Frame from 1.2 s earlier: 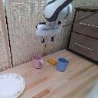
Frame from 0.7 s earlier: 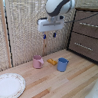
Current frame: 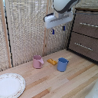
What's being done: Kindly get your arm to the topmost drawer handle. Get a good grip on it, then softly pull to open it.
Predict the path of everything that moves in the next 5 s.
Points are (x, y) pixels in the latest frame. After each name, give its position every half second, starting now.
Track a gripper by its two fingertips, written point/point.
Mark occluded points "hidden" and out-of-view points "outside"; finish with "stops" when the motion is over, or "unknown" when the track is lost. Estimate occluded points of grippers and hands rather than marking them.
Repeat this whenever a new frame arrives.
brown fabric drawer with pale handle: (88, 24) (88, 24) (88, 24) (88, 24) (88, 24) (88, 24) (88, 24) (88, 24) (88, 24) (86, 24) (85, 26)
gripper: (63, 30)/(54, 33) (68, 29)/(60, 33) (70, 28)/(62, 34) (71, 28)/(64, 35) (77, 27)/(71, 34) (86, 25)/(80, 33) (95, 22)/(89, 30) (94, 23)/(89, 31) (90, 24)/(88, 29) (87, 25)/(86, 26) (83, 26)/(83, 27)

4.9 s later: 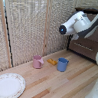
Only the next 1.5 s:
brown fabric drawer with pale handle: (85, 26) (83, 27) (82, 28) (80, 29)
gripper: (84, 26)/(83, 27) (79, 28)/(79, 29) (75, 30)/(75, 32) (72, 29)/(71, 35)

